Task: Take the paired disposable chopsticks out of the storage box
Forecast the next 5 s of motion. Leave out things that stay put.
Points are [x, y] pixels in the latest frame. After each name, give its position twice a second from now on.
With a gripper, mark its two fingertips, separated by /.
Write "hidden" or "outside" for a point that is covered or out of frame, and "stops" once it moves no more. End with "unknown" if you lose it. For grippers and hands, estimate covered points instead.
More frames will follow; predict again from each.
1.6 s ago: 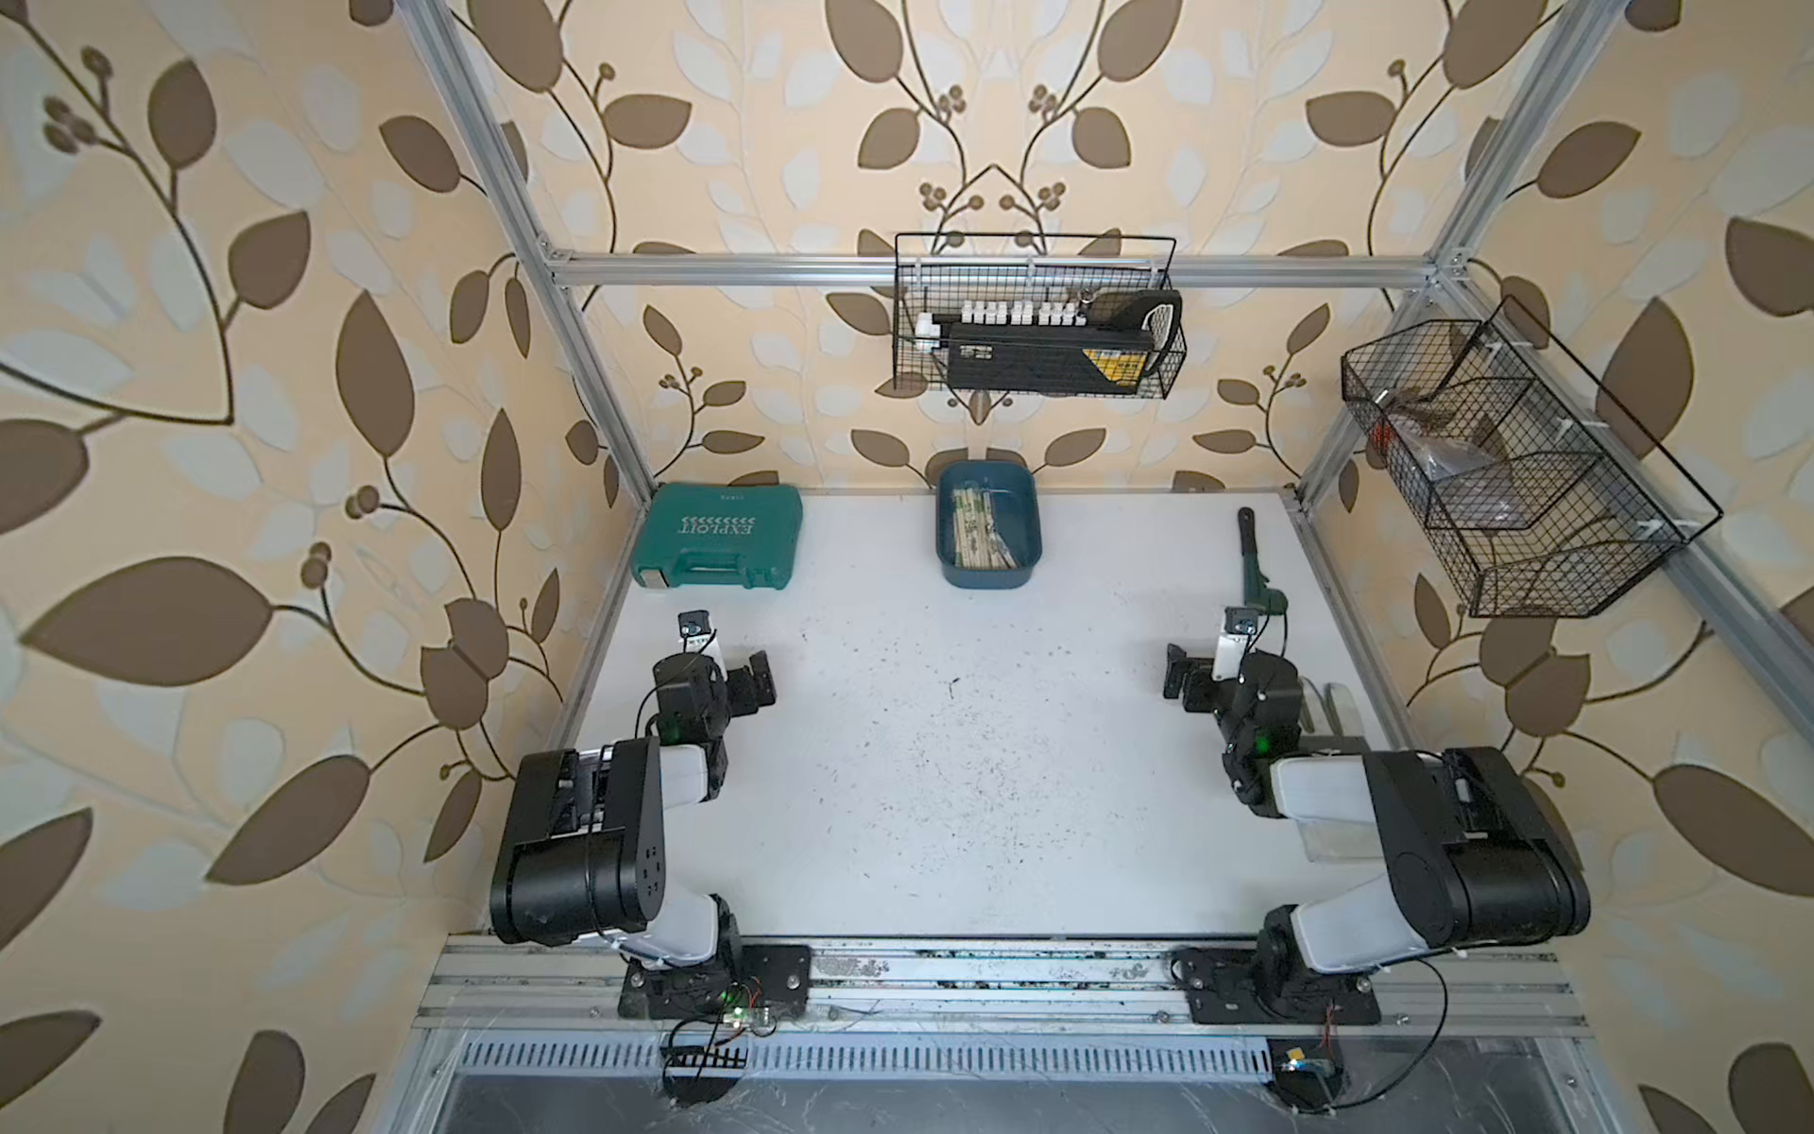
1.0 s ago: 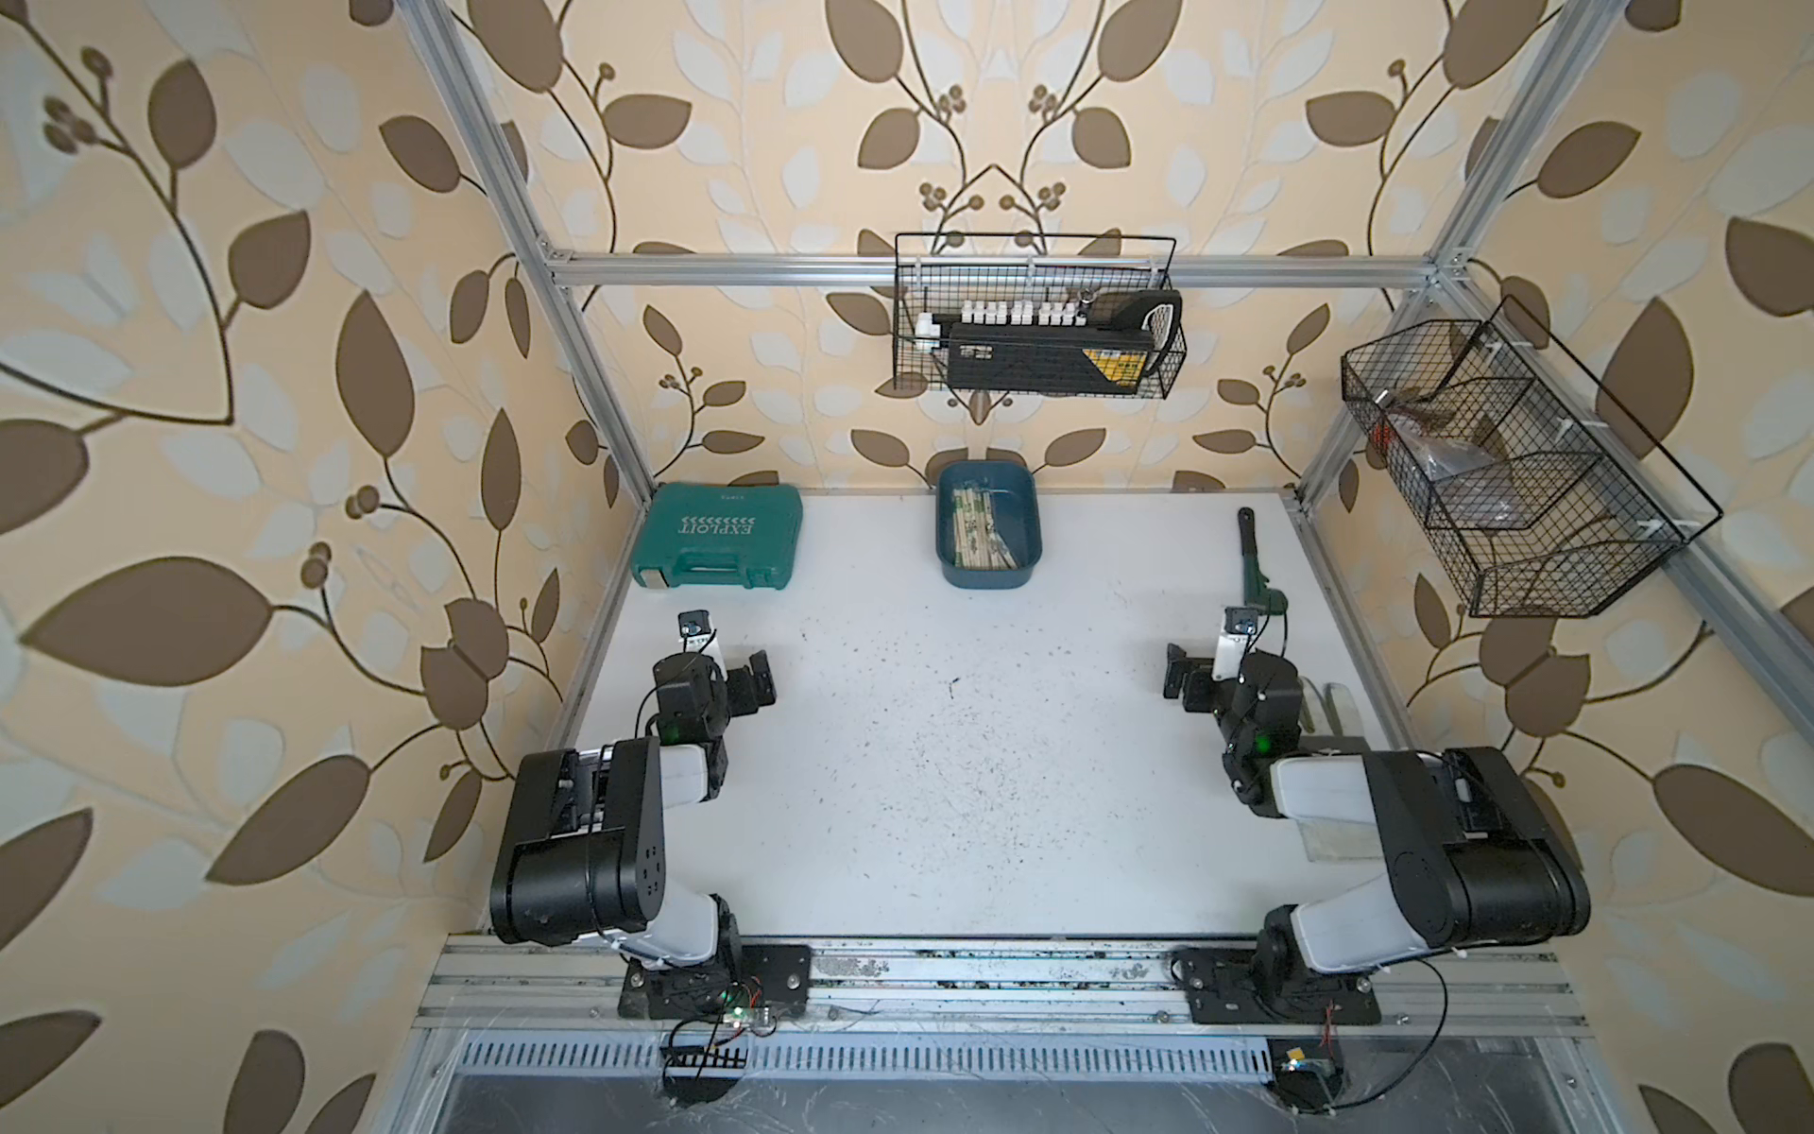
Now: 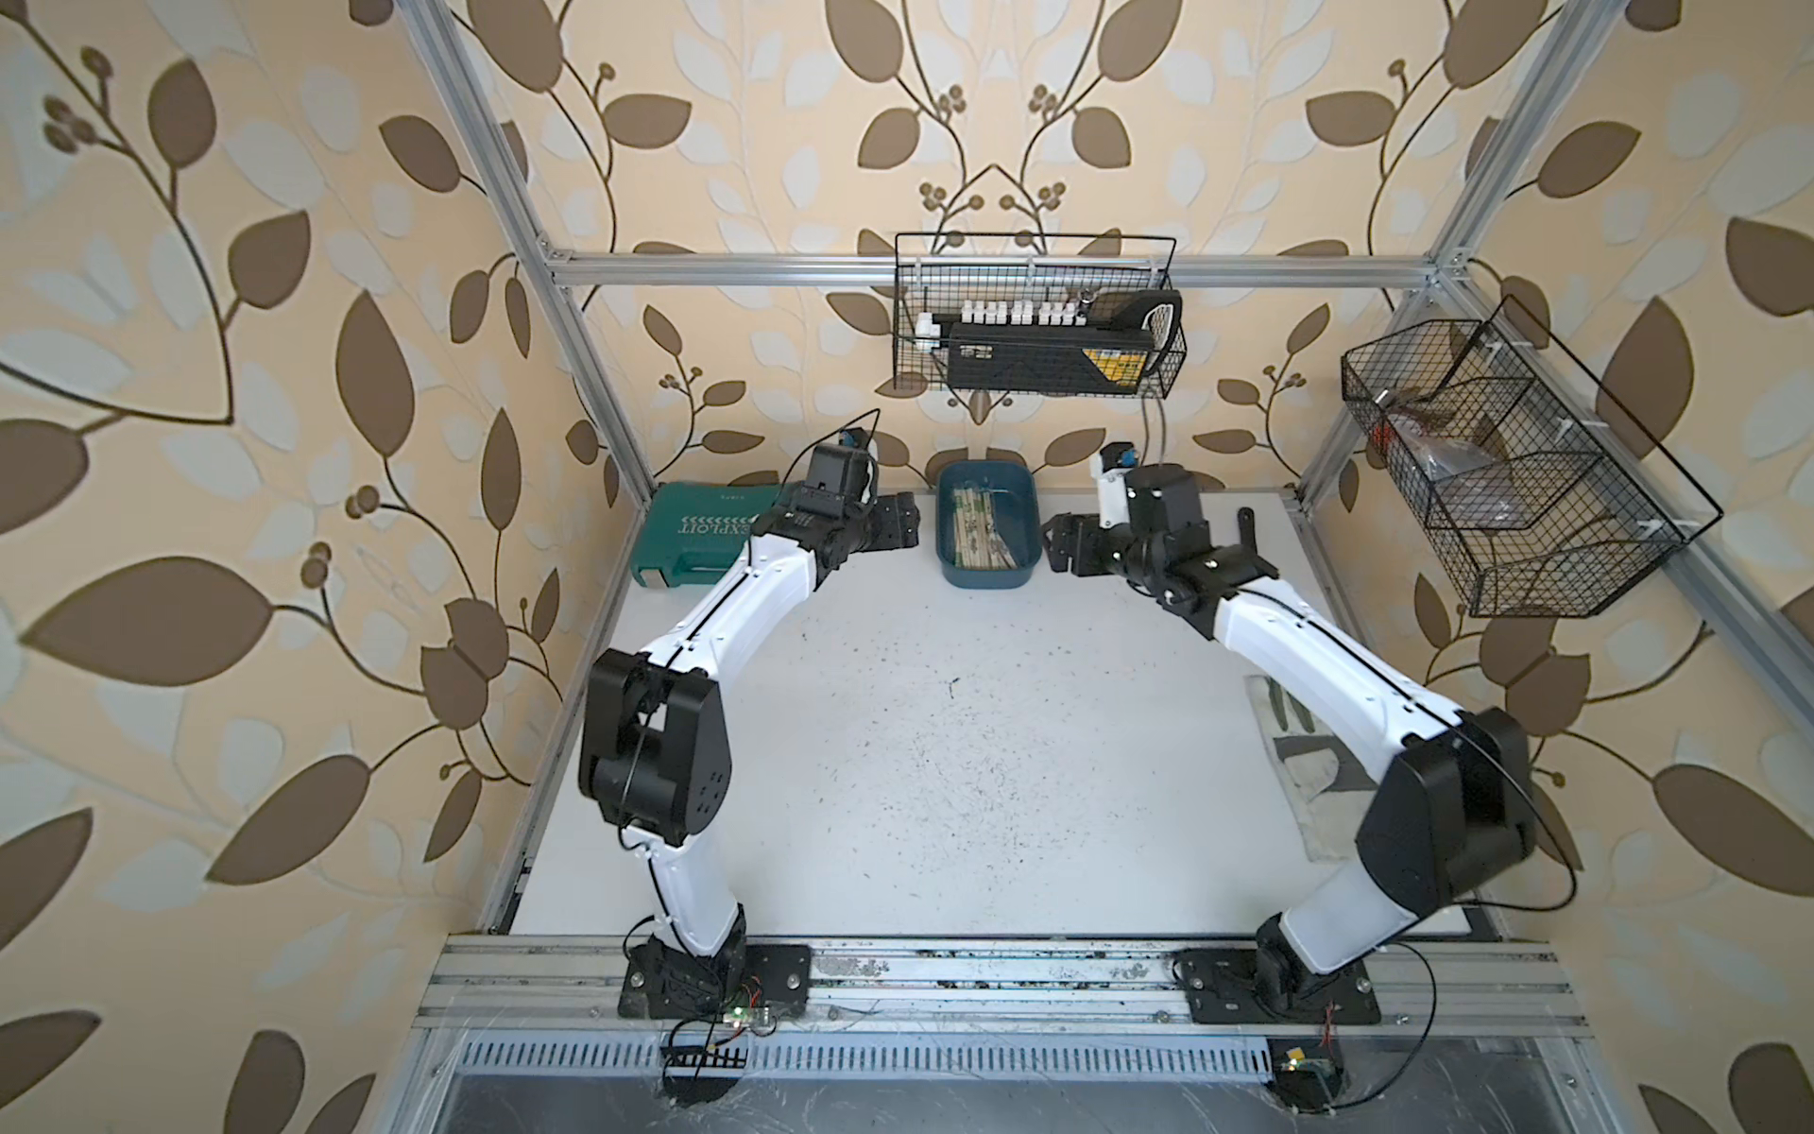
teal storage box: [986, 524] [986, 524] [986, 524] [986, 527] [986, 529] [995, 541] [1001, 638] [1003, 695] [998, 700] [995, 714] [999, 717]
wrapped chopstick pair: [986, 530] [986, 530] [986, 530] [986, 532] [986, 535] [995, 550] [1001, 646] [1006, 709] [1003, 714] [1001, 729] [1004, 731]
wrapped chopstick pair: [984, 530] [984, 530] [984, 530] [984, 532] [984, 535] [992, 550] [998, 646] [1003, 709] [1001, 714] [998, 729] [1002, 731]
left gripper: [916, 541]/[913, 499] [928, 547]/[927, 513] [941, 552]/[941, 527] [942, 555]/[945, 537] [939, 557]/[946, 546] [947, 573]/[955, 564] [949, 672]/[961, 666] [955, 737]/[969, 731] stops
right gripper: [1052, 567]/[1049, 522] [1043, 559]/[1040, 524] [1033, 552]/[1031, 527] [1034, 550]/[1028, 532] [1036, 550]/[1027, 539] [1052, 570]/[1040, 561] [1060, 683]/[1049, 675] [1066, 751]/[1054, 743] [1060, 754]/[1049, 746] stops

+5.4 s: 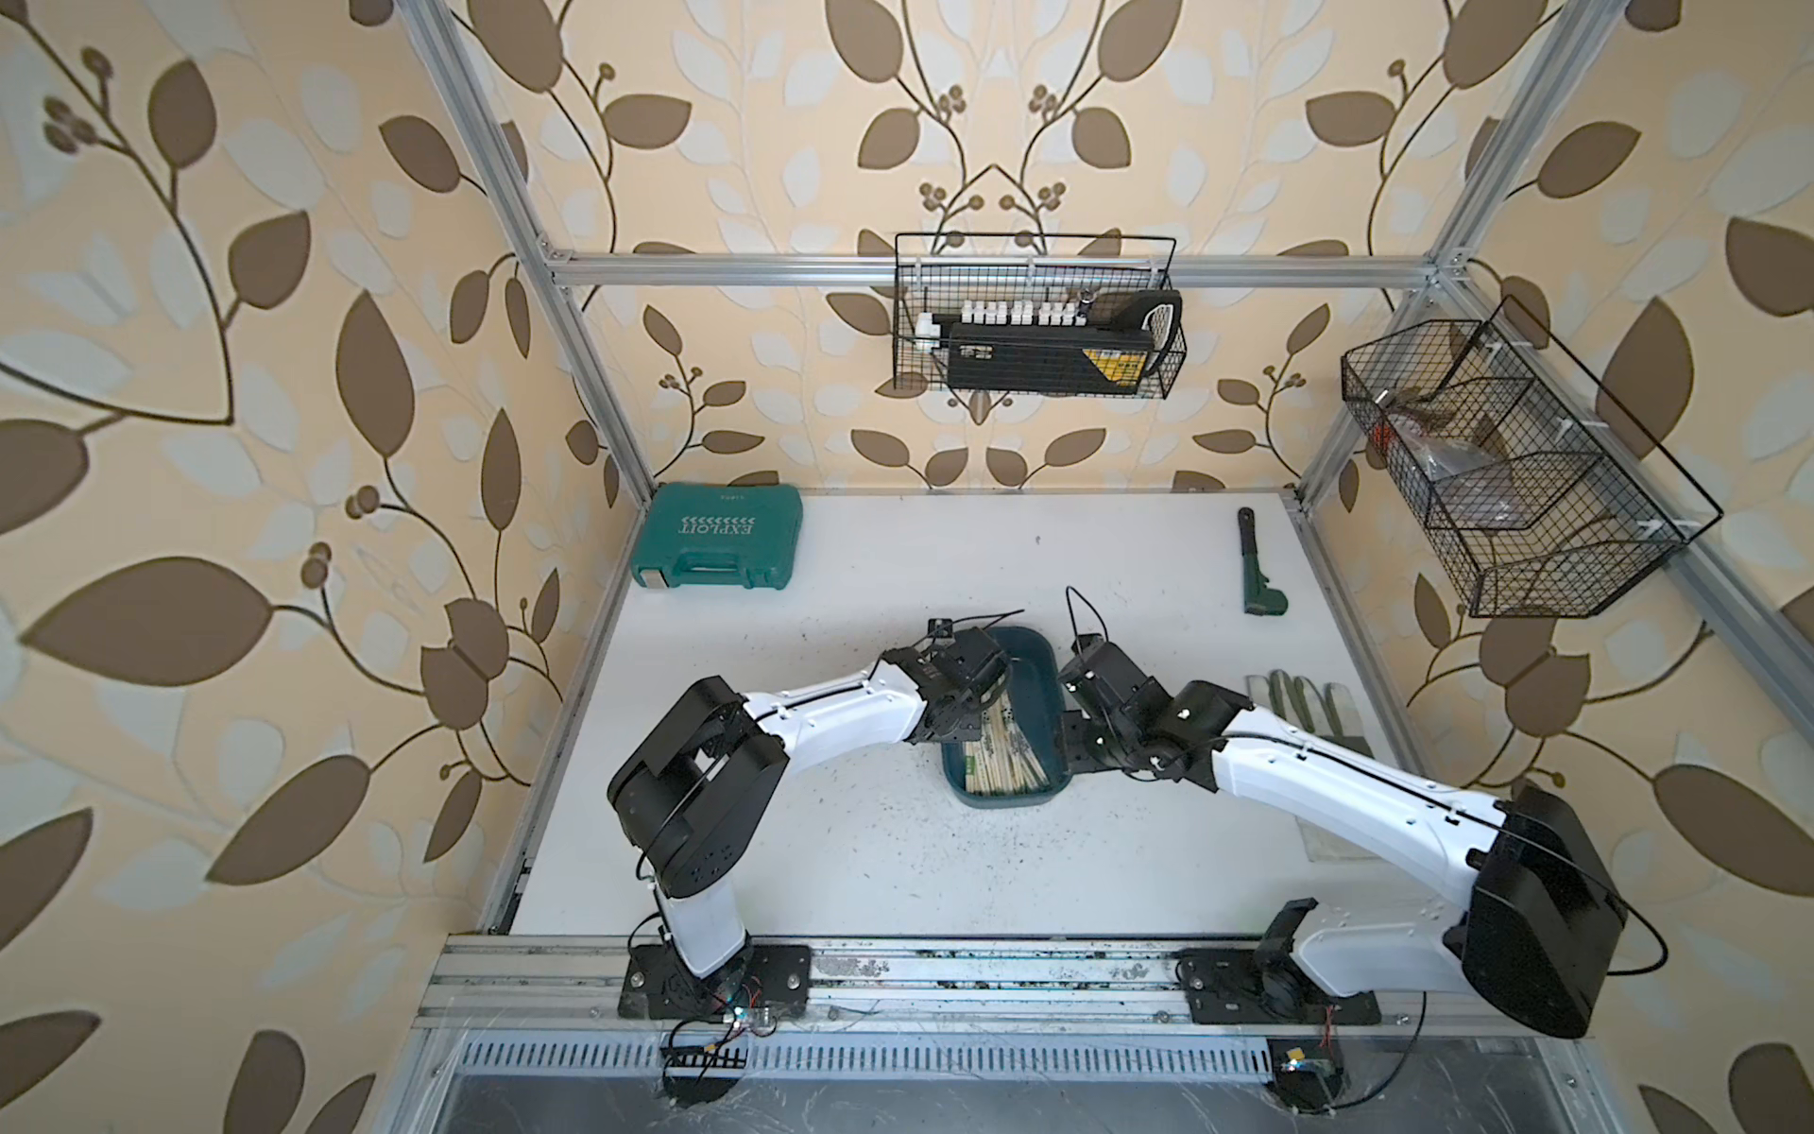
left gripper: [961, 734]/[978, 729] [969, 723]/[986, 717] [967, 725]/[984, 719] [970, 727]/[987, 722] [957, 746]/[975, 730] [933, 774]/[951, 741] [908, 802]/[928, 752] stops
right gripper: [1071, 768]/[1066, 726] [1094, 751]/[1088, 700] [1080, 757]/[1076, 706] [1067, 738]/[1063, 688] [1050, 723]/[1045, 676] [1030, 723]/[1024, 678] [1009, 723]/[1003, 680] [998, 723]/[992, 682] stops

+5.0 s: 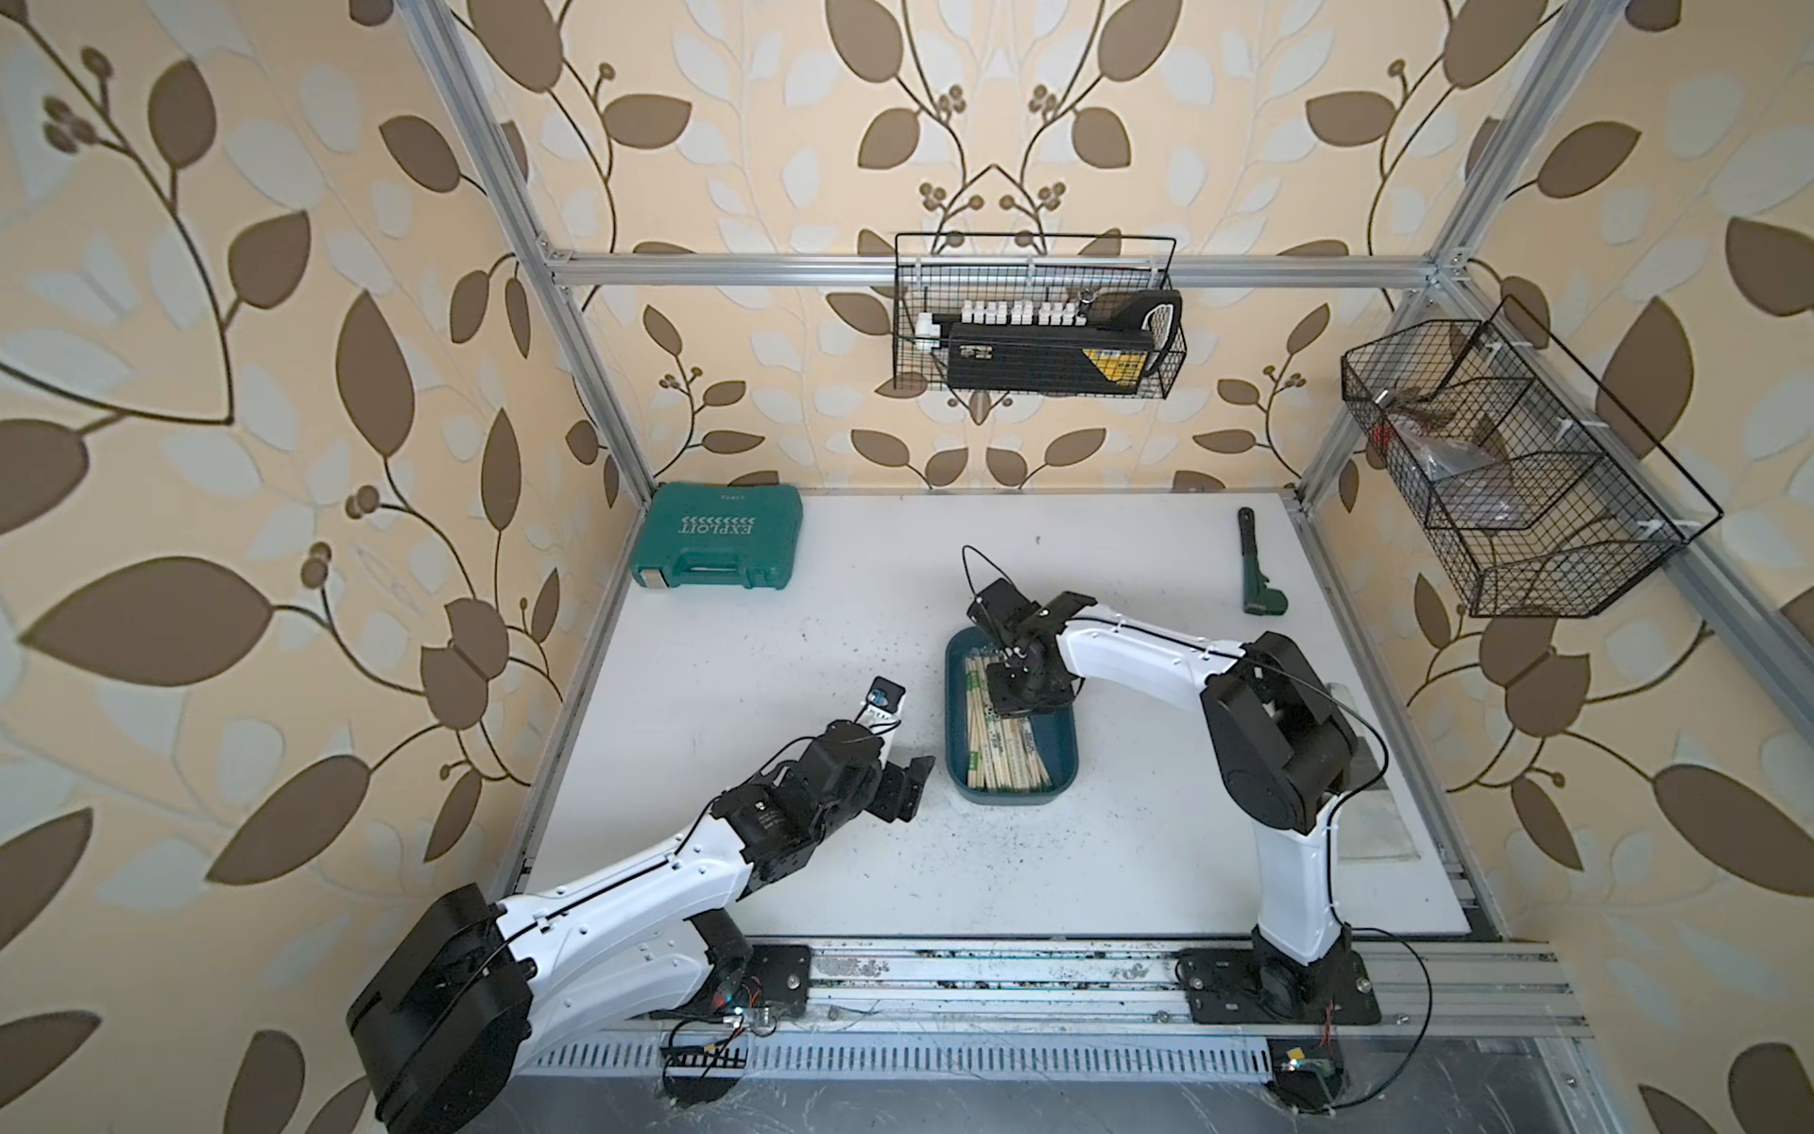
wrapped chopstick pair: [1015, 726] [1015, 726] [1015, 726] [1015, 726] [1015, 726] [1015, 726] [1015, 726] [1012, 726] [1012, 726] [1020, 723] [1066, 700]
right gripper: [998, 709]/[992, 675] [998, 709]/[992, 675] [992, 706]/[986, 669] [992, 706]/[986, 669] [998, 697]/[992, 658] [997, 700]/[991, 663] [995, 705]/[990, 670] [995, 706]/[992, 686] [995, 701]/[992, 686] [1003, 697]/[1001, 683] [1060, 652]/[1057, 638]

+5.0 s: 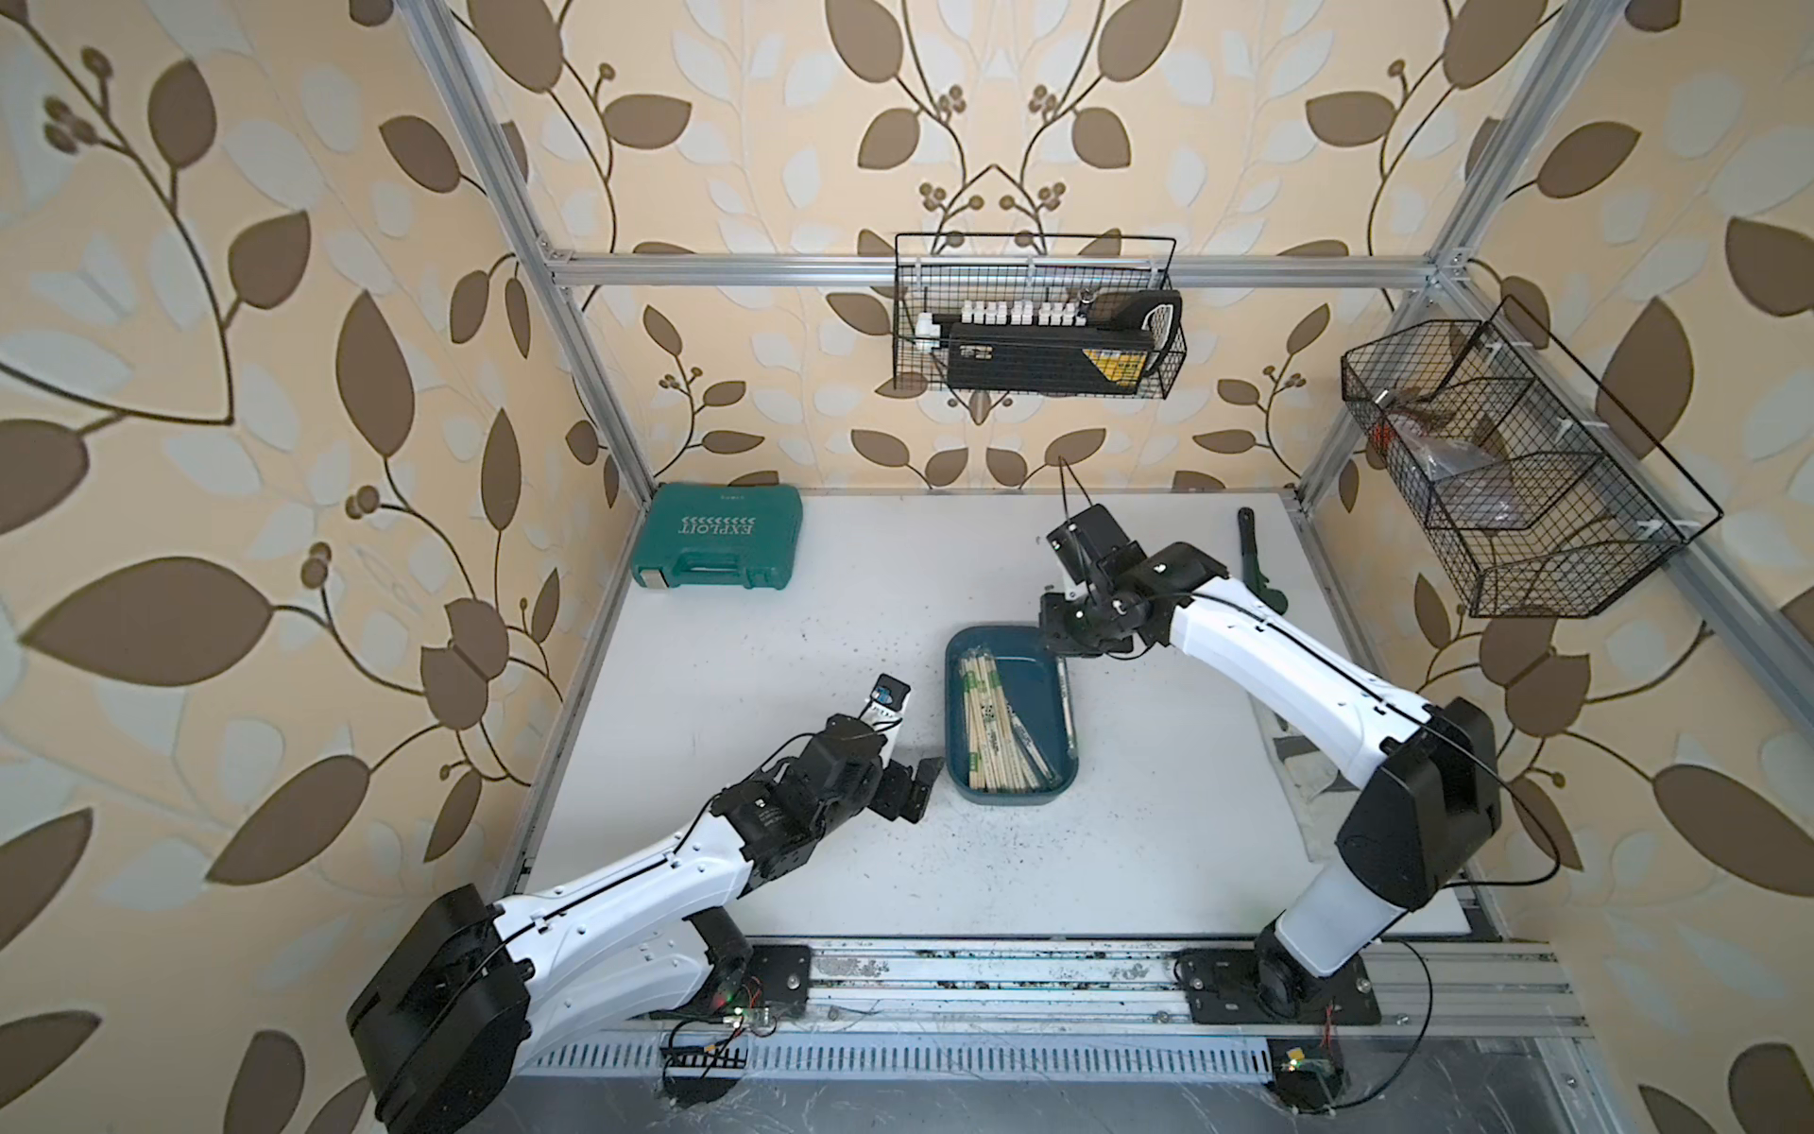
wrapped chopstick pair: [1066, 700] [1128, 717] [1105, 723] stops
right gripper: [1060, 652]/[1057, 638] [1123, 683]/[1120, 669] [1097, 689]/[1094, 675] [1088, 695]/[1085, 680] [1085, 700]/[1083, 686] [1084, 694]/[1081, 664] [1074, 683]/[1068, 638] [1033, 688]/[1025, 642] [993, 702]/[985, 664] stops

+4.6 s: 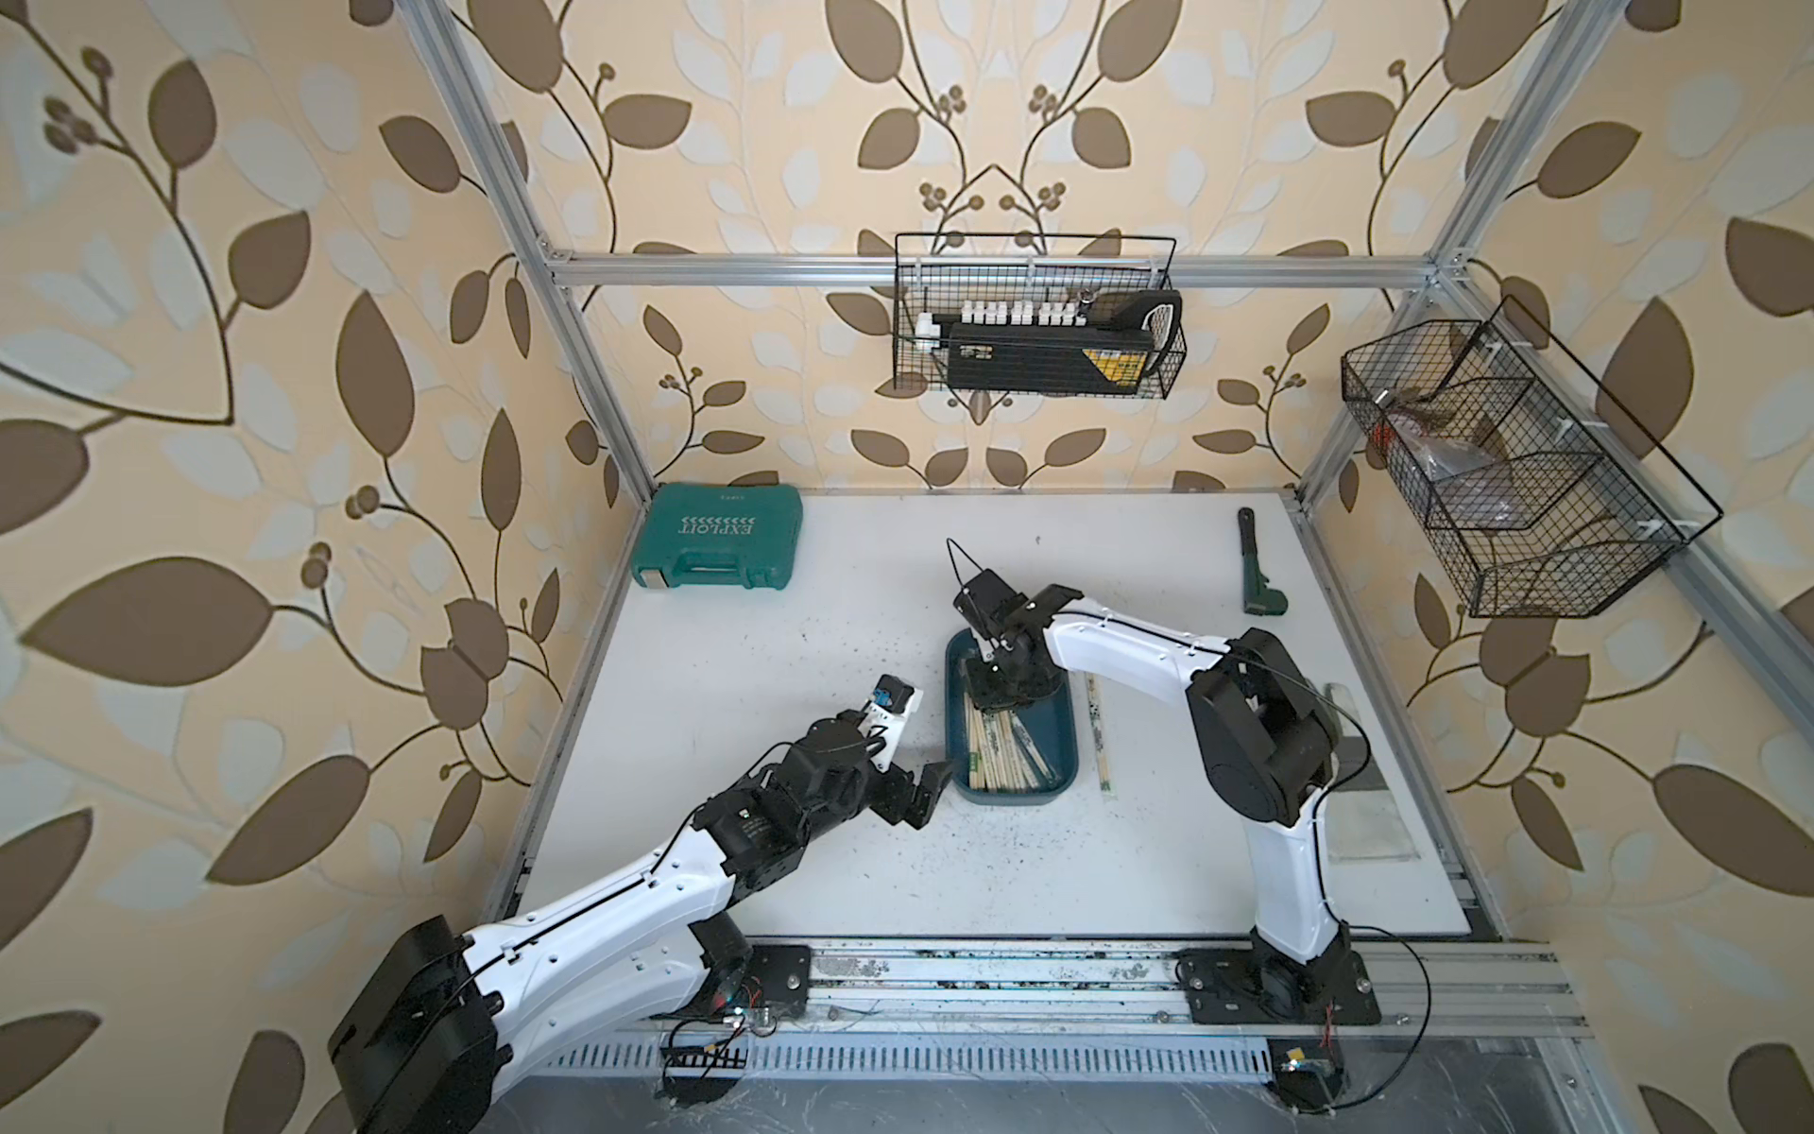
right gripper: [978, 709]/[972, 672] [986, 695]/[978, 657] [991, 685]/[983, 646] [985, 697]/[980, 662] [984, 703]/[979, 672] [992, 697]/[985, 668] [1007, 680]/[1000, 638] [1011, 679]/[1003, 634] [1003, 691]/[996, 653] stops

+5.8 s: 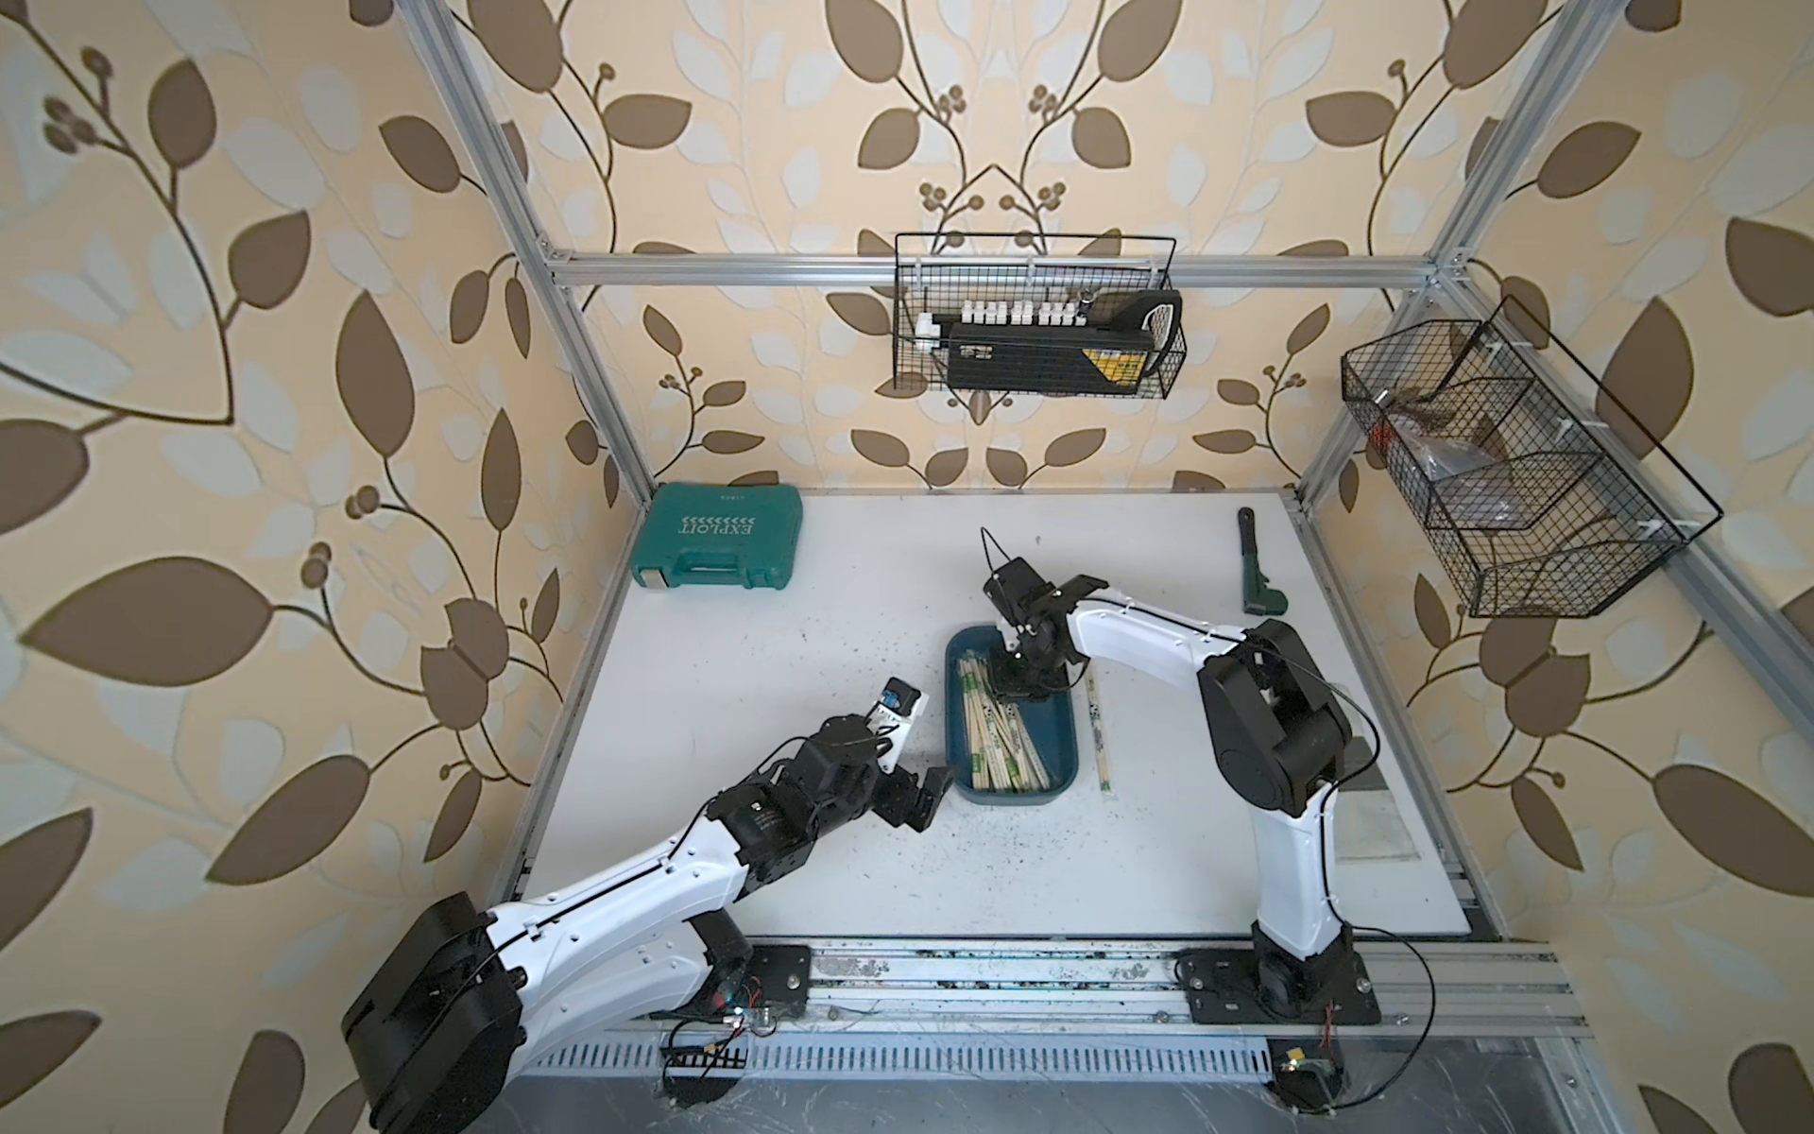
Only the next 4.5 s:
wrapped chopstick pair: [1015, 723] [1015, 723] [1015, 723] [1015, 723] [1015, 723] [1020, 714] [1060, 689] [1137, 714] [1120, 720] [1111, 731]
right gripper: [995, 697]/[992, 663] [1002, 676]/[997, 633] [998, 683]/[992, 644] [995, 692]/[989, 661] [998, 689]/[995, 675] [1009, 680]/[1006, 666] [1054, 641]/[1052, 627] [1131, 675]/[1128, 661] [1114, 683]/[1111, 669] [1100, 695]/[1097, 680]

